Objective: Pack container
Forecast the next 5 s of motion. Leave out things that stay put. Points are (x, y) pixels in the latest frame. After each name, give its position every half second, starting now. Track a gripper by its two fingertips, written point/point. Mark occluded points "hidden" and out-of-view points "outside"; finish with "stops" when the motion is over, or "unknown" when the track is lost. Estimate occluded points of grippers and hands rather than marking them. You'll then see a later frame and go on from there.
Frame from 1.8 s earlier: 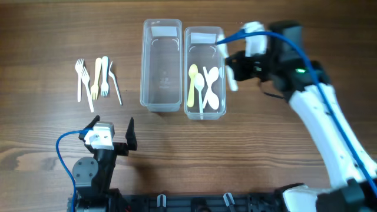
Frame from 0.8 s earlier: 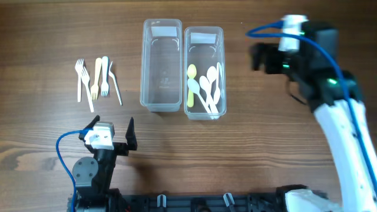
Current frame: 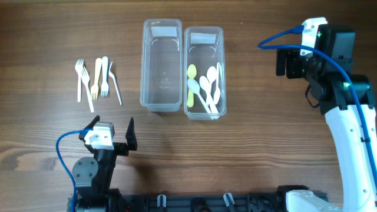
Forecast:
white plastic fork: (115, 82) (115, 82) (115, 82) (115, 82) (115, 82) (115, 82) (115, 82) (115, 82) (119, 83) (124, 83) (141, 75)
robot's left gripper: (100, 116)/(131, 119) (108, 113)/(139, 120) (72, 112)/(112, 114) (69, 84)/(108, 82) (101, 77)/(127, 72) (107, 78)/(123, 72) (104, 81)/(121, 73) (112, 82)/(123, 78) (116, 84)/(122, 82) (125, 83)/(125, 83) (133, 62)/(133, 62)

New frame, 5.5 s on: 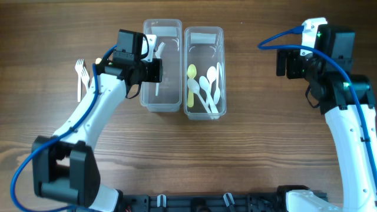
white plastic fork: (158, 67) (167, 77) (167, 77) (167, 77) (167, 77) (167, 77) (167, 77) (167, 77) (167, 77) (163, 77) (162, 78)
light blue plastic fork: hidden hidden hidden (105, 77) (105, 77) (105, 77) (106, 77) (118, 65) (143, 51) (164, 67) (168, 68)
robot's left gripper: (159, 68)/(161, 68) (137, 50)/(160, 52) (80, 73)/(115, 67) (84, 79)/(113, 74) (89, 75)/(111, 75) (100, 75)/(110, 75) (104, 76)/(109, 76) (119, 54)/(120, 54) (144, 54)/(145, 54) (143, 61)/(165, 60) (77, 48)/(112, 43)

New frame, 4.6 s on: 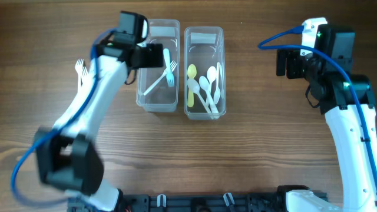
yellow plastic fork: hidden (95, 79) (95, 79) (95, 79) (100, 79) (120, 79) (118, 64) (134, 51) (149, 70) (148, 84) (148, 84)
robot's left gripper: (134, 56)/(160, 56) (78, 59)/(105, 55) (84, 81)/(104, 78) (92, 79)/(112, 77) (92, 82)/(109, 80) (116, 83)/(117, 83) (121, 77)/(121, 77) (131, 53)/(131, 53) (138, 55)/(166, 52) (83, 63)/(113, 56) (80, 87)/(92, 83)

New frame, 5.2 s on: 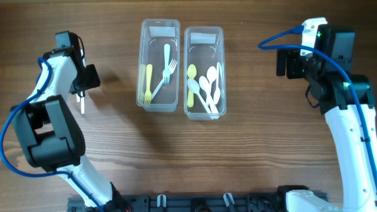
white plastic fork: (82, 90) (82, 90) (83, 89) (88, 86) (93, 83) (106, 44) (163, 65) (158, 75) stops
robot's left gripper: (82, 88)/(95, 84) (79, 81)/(93, 78) (81, 82)/(97, 80) (84, 83)/(98, 81) (94, 83)/(95, 83) (110, 42)/(110, 42) (155, 51)/(172, 51) (100, 53)/(126, 44) (55, 81)/(80, 69) (69, 81)/(86, 75) (81, 78)/(81, 78)

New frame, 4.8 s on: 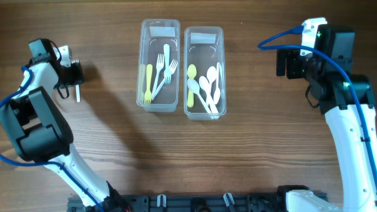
white plastic fork: (77, 79) (75, 63) (143, 50) (153, 62) (164, 73) (166, 75) stops
robot's left gripper: (77, 79)/(83, 77) (75, 61)/(75, 61) (145, 51)/(145, 51) (163, 59)/(164, 59) (131, 47)/(161, 46) (47, 43)/(81, 29) stops
robot's right gripper: (280, 54)/(317, 51) (280, 54)/(317, 51) (280, 54)/(317, 51) (280, 54)/(317, 51) (280, 54)/(317, 51) (280, 54)/(317, 51) (280, 54)/(317, 51) (302, 63)/(351, 58) (352, 155)/outside (285, 106)/(318, 107) (264, 109)/(296, 106)

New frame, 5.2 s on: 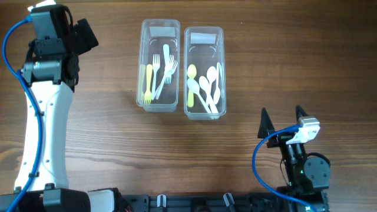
robot's left gripper: (49, 43)/(82, 29) (49, 43)/(82, 29) (49, 43)/(82, 29) (49, 43)/(82, 30) (5, 68)/(56, 52) outside/(28, 162) (75, 121)/(107, 114) (99, 119)/(128, 115) (93, 118)/(123, 114) (98, 115)/(130, 117) (98, 115)/(130, 117)

